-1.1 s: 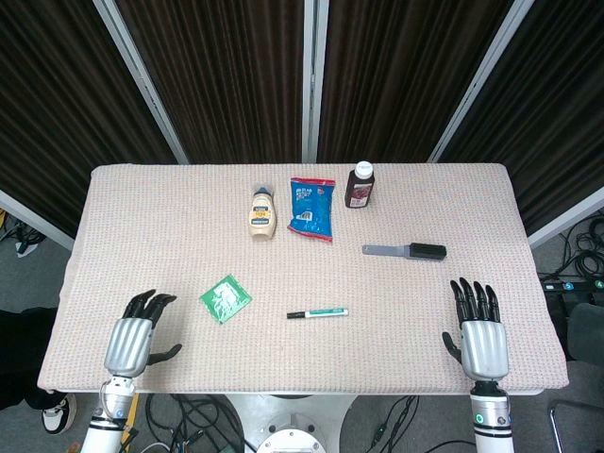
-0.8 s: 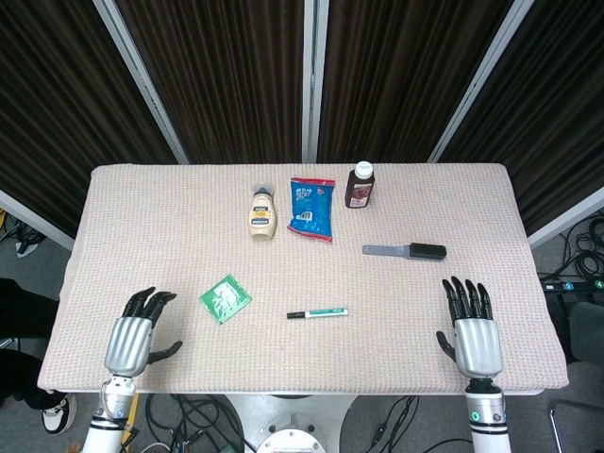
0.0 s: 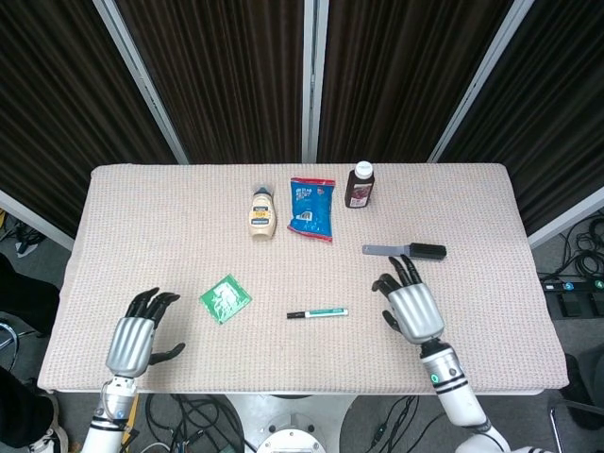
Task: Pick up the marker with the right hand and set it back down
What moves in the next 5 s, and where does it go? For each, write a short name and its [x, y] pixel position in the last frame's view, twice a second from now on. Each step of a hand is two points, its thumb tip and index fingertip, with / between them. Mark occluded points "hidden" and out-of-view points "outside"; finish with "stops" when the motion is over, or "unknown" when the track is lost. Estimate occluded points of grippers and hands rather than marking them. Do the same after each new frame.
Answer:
green and white marker: [317, 313] [317, 313] [317, 313] [317, 313] [317, 314] [317, 314] [318, 314] [324, 304] [329, 284] [321, 261] [298, 258]
black marker cap: [296, 315] [296, 315] [296, 315] [296, 315] [296, 316] [296, 317] [297, 317] [303, 307] [307, 286] [298, 263] [275, 258]
left robot hand: [184, 344]/[179, 296] [190, 347]/[186, 298] [191, 348]/[188, 299] [192, 349]/[189, 300] [191, 350]/[188, 300] [190, 350]/[186, 301] [189, 351]/[186, 302] [191, 345]/[187, 297] [206, 322]/[203, 278] [236, 285]/[235, 250] [243, 265]/[241, 241]
right robot hand: [384, 312]/[373, 288] [352, 322]/[338, 301] [346, 319]/[335, 303] [341, 319]/[332, 306] [338, 318]/[329, 306] [336, 317]/[327, 306] [335, 315]/[327, 303] [341, 306]/[334, 294] [347, 286]/[341, 274] [341, 264]/[334, 251] [318, 261]/[311, 247]

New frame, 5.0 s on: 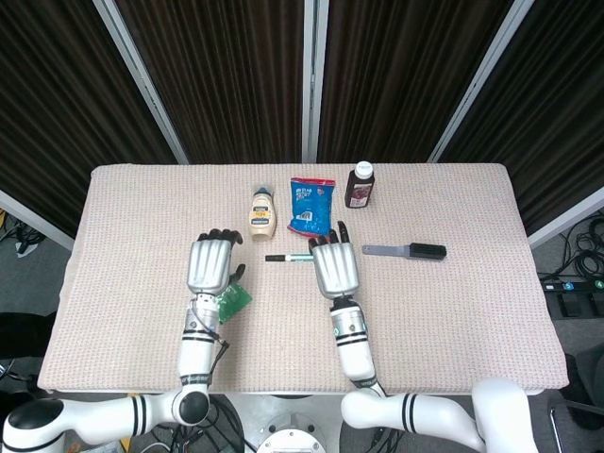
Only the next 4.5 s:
green and white marker: [298, 258] [287, 258] [280, 260] [278, 260] [278, 262] [284, 261] [305, 265] [333, 274] [332, 295] [332, 295]
black marker cap: [275, 258] [264, 258] [257, 260] [256, 260] [256, 263] [255, 263] [246, 271] [232, 285] [234, 302] [225, 323]
left robot hand: [243, 265]/[241, 241] [248, 265]/[248, 245] [251, 264]/[253, 243] [253, 264]/[258, 244] [254, 266]/[260, 247] [253, 266]/[258, 247] [245, 275]/[247, 256] [231, 289]/[231, 271] [229, 301]/[227, 261] [192, 307]/[187, 267]
right robot hand: [318, 261]/[311, 247] [305, 261]/[300, 246] [296, 262]/[292, 247] [294, 263]/[290, 248] [293, 265]/[289, 249] [296, 265]/[290, 249] [316, 269]/[311, 254] [348, 277]/[343, 264] [351, 298]/[344, 270] [392, 300]/[390, 273]

